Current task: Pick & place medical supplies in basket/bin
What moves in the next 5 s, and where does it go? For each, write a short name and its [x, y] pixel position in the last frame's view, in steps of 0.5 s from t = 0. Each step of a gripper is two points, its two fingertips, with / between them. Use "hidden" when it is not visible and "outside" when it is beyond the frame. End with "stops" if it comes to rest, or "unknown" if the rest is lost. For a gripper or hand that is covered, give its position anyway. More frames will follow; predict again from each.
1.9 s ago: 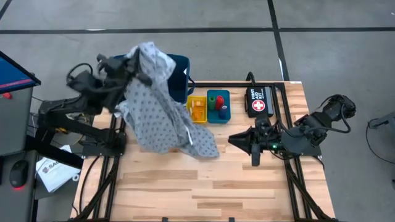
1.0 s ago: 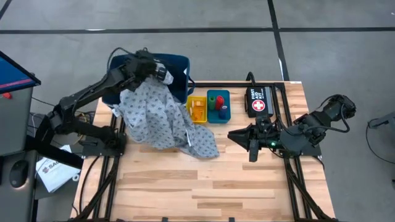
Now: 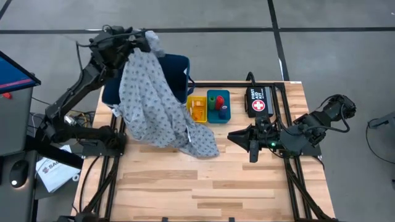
grey patterned hospital gown: [157, 107] [159, 111] [160, 115] [160, 116] [160, 116] [160, 116] [160, 116] [158, 114] [156, 114] [153, 113] [149, 106]
robot's left gripper: [134, 28]/[145, 30] [141, 28]/[152, 32] [185, 109]/[185, 126] [188, 165]/[182, 179] [203, 162]/[195, 172] [208, 144]/[201, 154] [203, 147]/[197, 156] [196, 147]/[194, 150] [185, 152]/[185, 152] [150, 142]/[150, 142] [145, 86]/[145, 86]
robot's right gripper: [228, 136]/[228, 134] [227, 135]/[228, 133] [227, 137]/[228, 135] [231, 147]/[232, 144] [233, 150]/[234, 147] [236, 154]/[236, 150] [239, 155]/[240, 152] [239, 152]/[240, 149] [238, 153]/[239, 150] [238, 152]/[239, 149] [236, 148]/[237, 146]

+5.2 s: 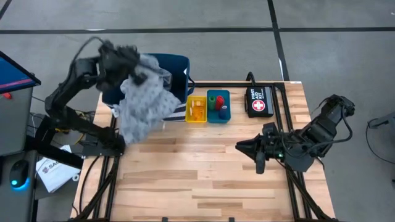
grey patterned hospital gown: [144, 100] [142, 73] [152, 88] [151, 94] stops
robot's left gripper: [134, 58]/[134, 58] [136, 1]/[136, 1] [149, 49]/[149, 49] [139, 84]/[139, 84] [140, 85]/[140, 85] [141, 84]/[141, 84] [135, 80]/[135, 80] [135, 68]/[139, 70] [139, 102]/[141, 109] [125, 132]/[128, 136] [124, 126]/[132, 129]
robot's right gripper: [235, 145]/[236, 143] [231, 136]/[232, 134] [231, 136]/[232, 134] [232, 137]/[233, 135] [231, 137]/[233, 135] [231, 136]/[233, 134] [231, 136]/[233, 134] [231, 136]/[233, 134] [231, 137]/[233, 135] [234, 140]/[235, 138] [236, 142]/[238, 140]

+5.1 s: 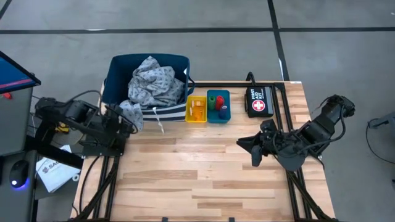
robot's left gripper: [127, 127]/[134, 130] [134, 124]/[141, 126] [145, 126]/[145, 126] [143, 98]/[143, 98] [150, 83]/[150, 83] [152, 69]/[158, 71] [152, 71]/[157, 76] [139, 130]/[138, 135] [151, 147]/[155, 153] [153, 137]/[160, 141] [153, 125]/[162, 127]

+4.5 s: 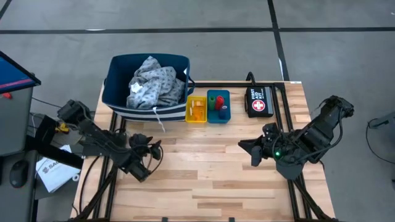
robot's left gripper: [153, 137]/[160, 141] [153, 125]/[162, 127] [159, 121]/[167, 123] [162, 119]/[163, 119] [158, 97]/[158, 97] [157, 70]/[157, 70] [174, 68]/[174, 68] [165, 69]/[170, 71] [159, 74]/[165, 79] [147, 73]/[154, 81] [141, 69]/[148, 77]

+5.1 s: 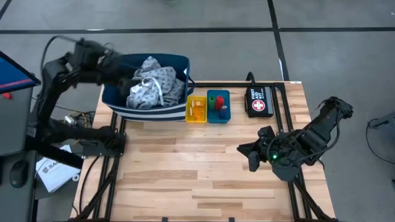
robot's left gripper: [135, 73]/[142, 81] [124, 100]/[127, 105] [139, 90]/[138, 98] [168, 96]/[167, 107] [156, 99]/[156, 109] [163, 112]/[163, 122] [151, 119]/[145, 132] [158, 145]/[148, 154] [165, 127]/[161, 137] [165, 135]/[163, 141] [161, 135]/[161, 139]
robot's right gripper: [237, 148]/[238, 147] [241, 150]/[243, 149] [247, 148]/[248, 146] [245, 143]/[246, 142] [244, 140]/[245, 139] [241, 136]/[243, 135] [240, 133]/[241, 131] [239, 133]/[241, 131] [240, 133]/[242, 131] [241, 134]/[242, 132] [238, 138]/[240, 136]

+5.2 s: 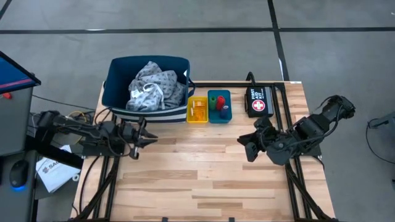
robot's right gripper: [237, 139]/[239, 137] [236, 137]/[238, 135] [235, 137]/[237, 135] [218, 130]/[219, 127] [201, 127]/[200, 124] [243, 132]/[242, 128] [260, 131]/[259, 128] [253, 131]/[252, 128] [248, 136]/[247, 133] stops

